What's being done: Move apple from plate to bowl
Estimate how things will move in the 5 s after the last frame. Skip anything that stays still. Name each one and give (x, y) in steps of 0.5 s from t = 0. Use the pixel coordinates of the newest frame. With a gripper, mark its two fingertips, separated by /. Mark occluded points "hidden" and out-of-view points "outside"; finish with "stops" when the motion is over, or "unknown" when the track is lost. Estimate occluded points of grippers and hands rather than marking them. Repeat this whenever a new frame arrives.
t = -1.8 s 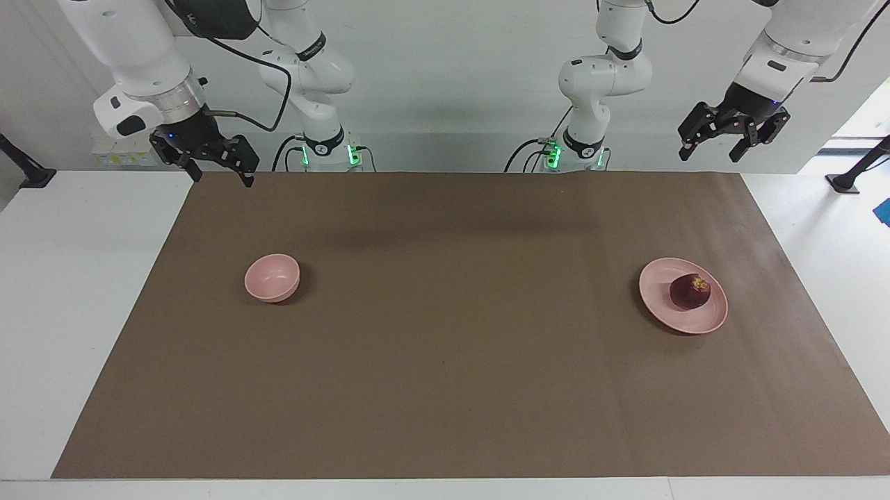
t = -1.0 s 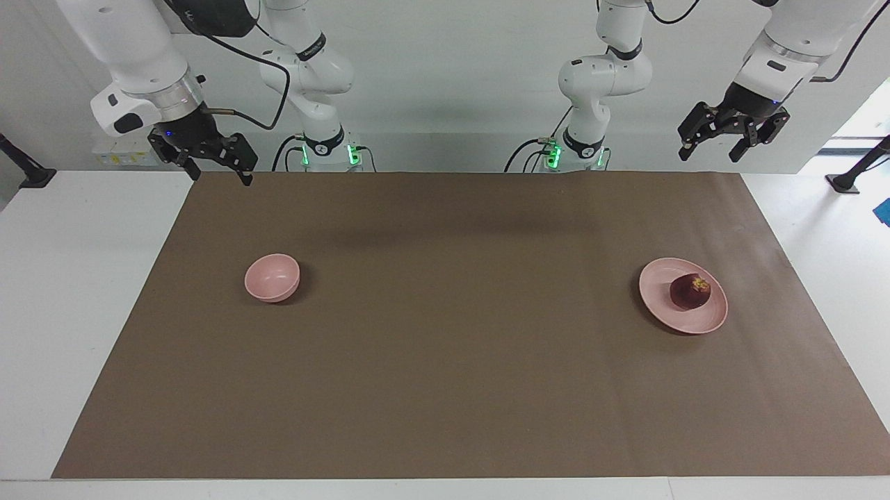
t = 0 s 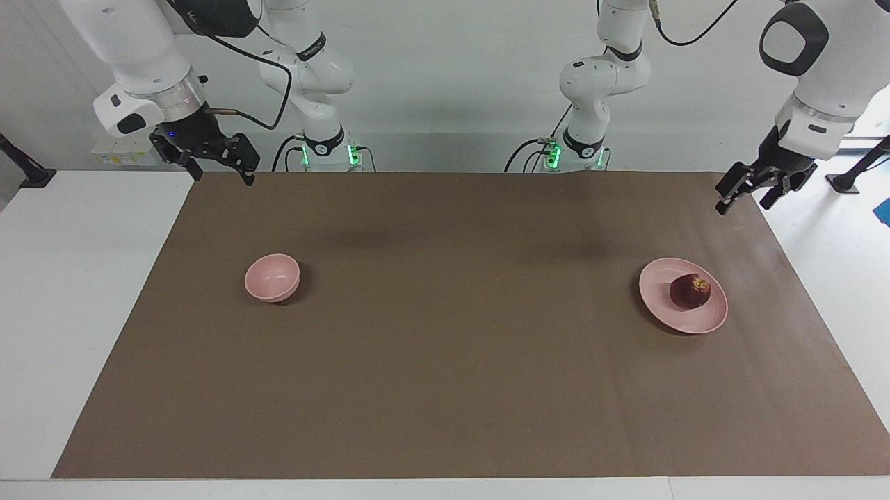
dark red apple: (690, 290) (690, 290) (690, 290) (690, 290) (690, 290) (690, 290) (694, 281) (696, 257) (680, 211) (658, 182) (612, 188)
robot's left gripper: (723, 213)/(764, 208) (719, 266)/(755, 259) (688, 295)/(720, 287) (682, 296)/(714, 288) (676, 297)/(707, 289) (679, 298)/(702, 292) (681, 298)/(704, 292) (687, 261)/(705, 259) (671, 208)/(684, 217) (653, 172)/(661, 192) (624, 170)/(629, 192)
robot's right gripper: (201, 176)/(250, 181) (211, 174)/(259, 180) (225, 171)/(269, 179) (253, 169)/(291, 183) (306, 185)/(337, 204) (367, 205)/(389, 231) (408, 207)/(421, 238) (455, 203)/(462, 236) (465, 200)/(472, 233) stops

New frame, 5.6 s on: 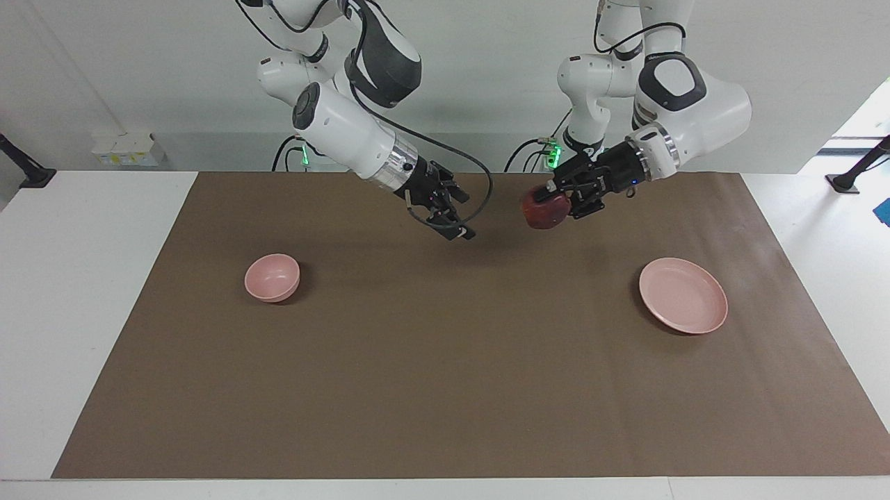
dark red apple: (545, 207) (503, 207) (482, 208) (478, 207) (477, 207) (477, 207) (473, 208) (448, 218) (373, 240) (311, 254) (274, 266)
robot's left gripper: (535, 199)/(544, 217) (494, 202)/(505, 220) (473, 200)/(486, 218) (462, 197)/(475, 216) (463, 200)/(476, 218) (463, 200)/(476, 218) (453, 187)/(472, 214) (465, 189)/(483, 216) (512, 203)/(528, 228) (546, 217)/(573, 235) (584, 217)/(622, 225)
robot's right gripper: (466, 200)/(472, 233) (466, 200)/(472, 233) (466, 201)/(472, 234) (468, 198)/(475, 231) (471, 202)/(476, 228) (471, 203)/(476, 228) (468, 205)/(474, 230) (439, 216)/(443, 242) (369, 237)/(374, 262) (296, 255)/(311, 275) (260, 267)/(276, 284)

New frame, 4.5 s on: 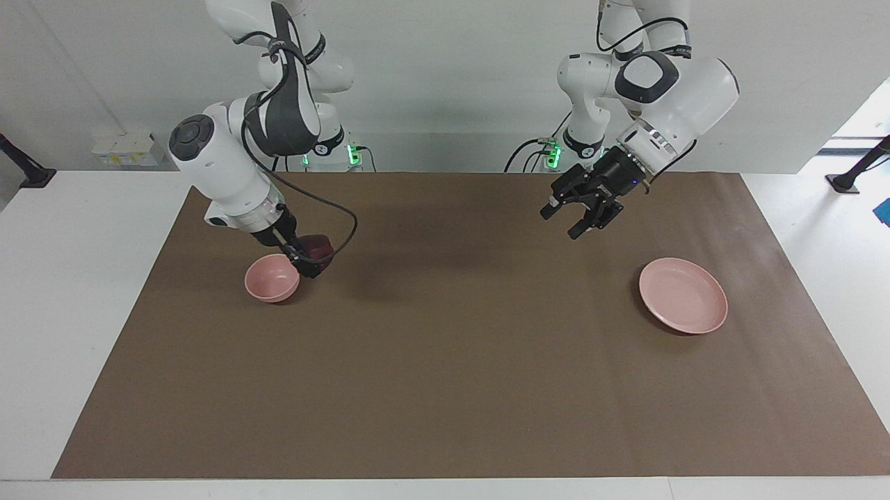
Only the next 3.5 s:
dark red apple: (314, 253) (275, 265) (275, 275) stops
robot's left gripper: (545, 217)/(570, 236) (581, 217)/(618, 226) (635, 186)/(682, 188) (675, 167)/(725, 166) (697, 174)/(745, 173) (686, 176)/(733, 177) stops
robot's right gripper: (302, 253)/(316, 274) (261, 267)/(277, 284) (256, 271)/(275, 291) (217, 260)/(252, 273) (192, 210)/(239, 218) (198, 177)/(248, 184) stops

